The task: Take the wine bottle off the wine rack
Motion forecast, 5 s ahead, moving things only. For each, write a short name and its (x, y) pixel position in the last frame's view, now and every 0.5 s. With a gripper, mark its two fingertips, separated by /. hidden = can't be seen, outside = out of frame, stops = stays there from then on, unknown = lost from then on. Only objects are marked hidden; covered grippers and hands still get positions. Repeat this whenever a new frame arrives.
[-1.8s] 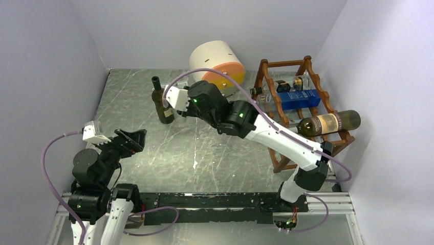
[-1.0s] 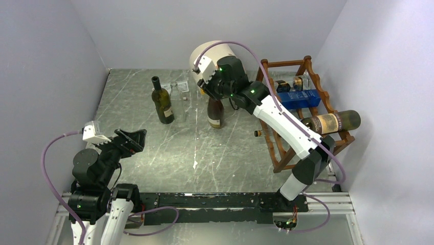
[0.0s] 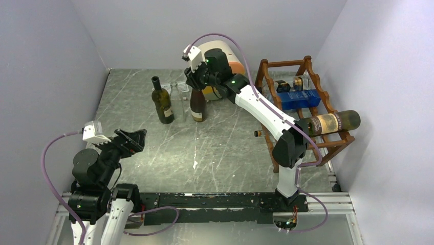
robot's right gripper: (187, 81)/(191, 76) (182, 79)/(186, 75) (178, 76)/(185, 68) (181, 66)/(198, 50) (237, 101)/(259, 89) (261, 111)/(287, 103) (272, 122)/(295, 109) (284, 102)/(311, 106) (309, 100)/(332, 116) (325, 109)/(343, 127) (321, 112)/(335, 131)

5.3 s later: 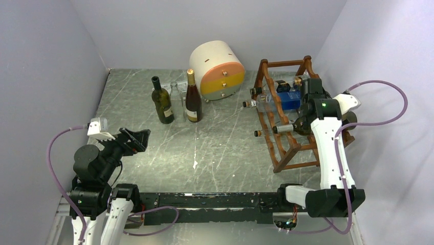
green wine bottle with silver neck: (321, 124) (315, 118) (304, 104) (289, 86) (237, 83) (211, 91) (184, 99) (169, 104) (165, 106) (160, 114) (148, 119)
robot's left gripper: (131, 132)/(149, 130) (131, 132)/(149, 130) (133, 132)/(150, 129) (145, 126)/(160, 129) (158, 115)/(169, 129) (152, 112)/(166, 132) (150, 112)/(160, 126) (145, 109)/(158, 126) (142, 110)/(148, 116) (133, 102)/(139, 104) (126, 114)/(132, 112)
robot's right gripper: (318, 115)/(331, 133) (317, 108)/(326, 128) (307, 92)/(317, 110) (288, 72)/(296, 88) (232, 71)/(237, 87) (186, 84)/(191, 101) (174, 89)/(178, 106) (169, 90)/(173, 108) (167, 92)/(170, 111) (192, 109)/(202, 126) (219, 113)/(240, 115)

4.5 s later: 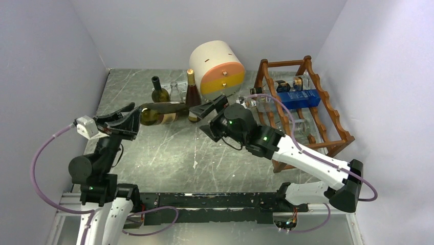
green wine bottle with silver neck: (160, 114) (148, 119) (138, 120) (139, 108) (145, 105) stops
robot's left gripper: (134, 102)/(139, 104) (126, 114)/(132, 112) (125, 98)/(131, 97) (130, 87)/(136, 87) (137, 84)/(143, 84) (140, 81)/(146, 81) (139, 82)/(148, 82) (131, 80)/(151, 80) (112, 72)/(135, 70) stops
robot's right gripper: (192, 109)/(201, 126) (219, 113)/(239, 115) (222, 117)/(245, 111) (224, 116)/(247, 106) (224, 118)/(246, 107) (223, 118)/(245, 107) (219, 117)/(241, 106) (224, 116)/(247, 107) (224, 125)/(246, 115) (241, 121)/(254, 106) (251, 115)/(259, 99)

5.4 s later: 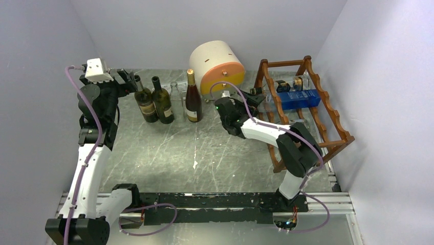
blue square bottle: (289, 100) (289, 100) (289, 100) (287, 100) (277, 102) (263, 106) (252, 112) (239, 125) (223, 133) (213, 133) (213, 133)
robot's left gripper: (109, 76)/(132, 72) (109, 76)/(132, 73) (110, 76)/(133, 73) (110, 76)/(133, 73) (111, 76)/(133, 73) (113, 76)/(135, 73) (114, 77)/(136, 74) (117, 77)/(139, 74) (139, 77)/(160, 82) (154, 97)/(170, 111) (197, 125)/(208, 144)
robot's right gripper: (258, 111)/(264, 96) (263, 108)/(268, 94) (264, 107)/(269, 95) (263, 106)/(267, 96) (252, 108)/(254, 99) (241, 115)/(245, 106) (236, 121)/(241, 112) (225, 139)/(234, 129) (220, 145)/(230, 131) (214, 131)/(224, 120) (214, 127)/(224, 118)

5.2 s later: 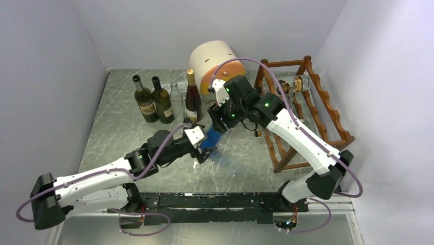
blue square bottle: (214, 134) (214, 139) (212, 143) (202, 143) (168, 129) (157, 120) (159, 118) stops
robot's left gripper: (205, 126)/(217, 146) (214, 125)/(225, 141) (219, 124)/(229, 136) (202, 124)/(214, 133) (160, 111)/(174, 114) (147, 105)/(160, 106) (151, 102)/(164, 103) (151, 101)/(164, 103) (148, 100)/(164, 102) (139, 100)/(160, 102) (112, 71)/(139, 76)
robot's right gripper: (214, 128)/(224, 119) (218, 131)/(227, 122) (216, 132)/(226, 123) (218, 126)/(235, 114) (224, 124)/(242, 113) (220, 131)/(236, 121) (219, 132)/(235, 122) (219, 133)/(235, 122) (221, 134)/(237, 124) (222, 135)/(238, 125) (232, 130)/(251, 122)

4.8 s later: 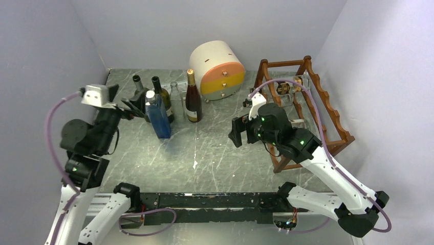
wooden wine rack: (301, 114) (301, 114) (301, 114) (301, 114) (301, 114) (301, 114) (301, 114) (300, 114) (296, 115) (291, 117) (285, 118)
clear bottle with black and gold label: (285, 86) (285, 86) (285, 86) (285, 86) (285, 86) (285, 86) (285, 86) (283, 86) (277, 90) (268, 94) (260, 97)
robot's left gripper: (120, 84)/(145, 89) (120, 69)/(147, 72) (108, 71)/(135, 70) (104, 78)/(132, 76) (103, 80)/(130, 78) (103, 81)/(130, 79) (104, 81)/(131, 79) (106, 80)/(133, 79) (108, 80)/(135, 80) stops
robot's right gripper: (230, 135)/(249, 126) (234, 126)/(254, 115) (235, 117)/(253, 102) (242, 119)/(252, 103) (256, 103)/(260, 88) (254, 95)/(256, 82) (258, 91)/(259, 83) (256, 90)/(257, 85) (248, 96)/(248, 92) (243, 104)/(242, 99) (232, 110)/(231, 105)

